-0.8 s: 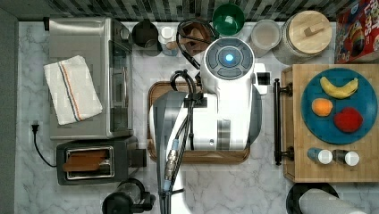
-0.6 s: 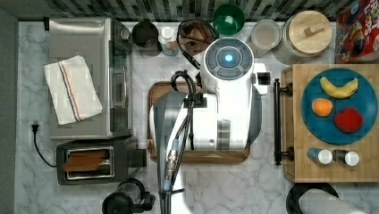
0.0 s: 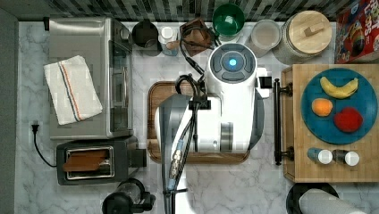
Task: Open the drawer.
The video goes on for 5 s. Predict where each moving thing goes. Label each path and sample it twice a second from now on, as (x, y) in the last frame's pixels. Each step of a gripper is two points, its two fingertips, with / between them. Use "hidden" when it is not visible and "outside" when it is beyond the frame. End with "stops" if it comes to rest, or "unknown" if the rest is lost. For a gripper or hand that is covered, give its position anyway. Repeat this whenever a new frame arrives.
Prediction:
gripper: (234, 111)/(211, 92) (238, 115)/(210, 105) (249, 120)/(221, 116) (267, 115)/(238, 114) (286, 109)/(256, 108) (296, 112)/(266, 112) (297, 119)/(268, 119) (288, 120)/(262, 120) (283, 125)/(258, 125) (282, 124)/(257, 124) (281, 124)/(257, 120)

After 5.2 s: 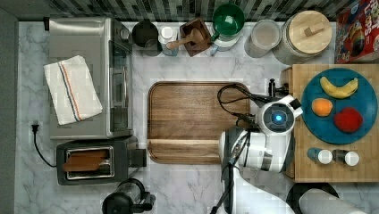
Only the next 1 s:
wooden drawer with black handle: (319, 123) (298, 123) (271, 123)
small bag of chips: hidden (303, 108) (275, 108)
gripper: (277, 123)/(253, 119) (252, 118)/(228, 114) (222, 115)/(199, 114)

